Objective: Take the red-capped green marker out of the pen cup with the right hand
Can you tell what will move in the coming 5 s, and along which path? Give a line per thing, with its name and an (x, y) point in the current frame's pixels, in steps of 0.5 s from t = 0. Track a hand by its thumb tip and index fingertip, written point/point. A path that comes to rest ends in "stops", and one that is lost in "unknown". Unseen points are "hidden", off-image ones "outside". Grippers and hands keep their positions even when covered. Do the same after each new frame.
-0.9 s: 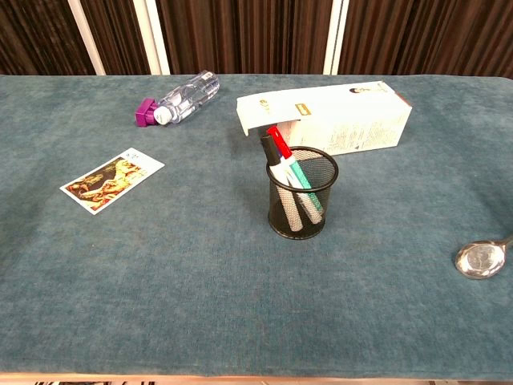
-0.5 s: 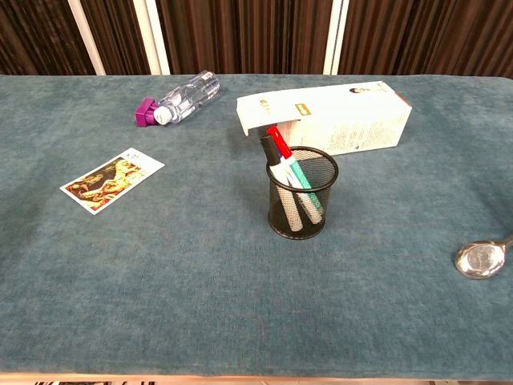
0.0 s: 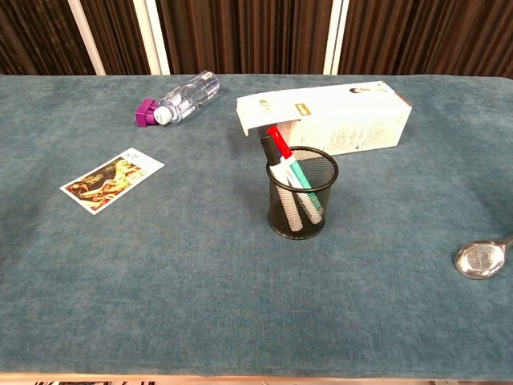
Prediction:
right robot hand: outside outside outside (377, 151)/(350, 111) (336, 150)/(313, 121) (301, 144)/(284, 127) (290, 146)/(279, 133) (287, 146)/(280, 135) (281, 146)/(277, 136) stops

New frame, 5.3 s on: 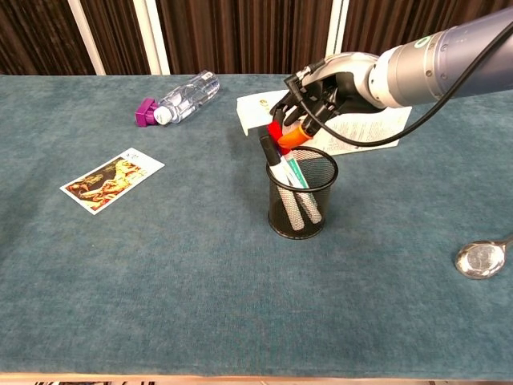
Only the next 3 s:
red-capped green marker: (294, 166) (313, 128) (400, 53) (427, 111) (401, 175) (366, 189) (366, 189)
right robot hand: (279, 142)/(277, 131) (314, 95)/(313, 78) (410, 14)/(401, 0) (437, 77)/(429, 63) (411, 137)/(400, 118) (414, 119)/(390, 71) outside

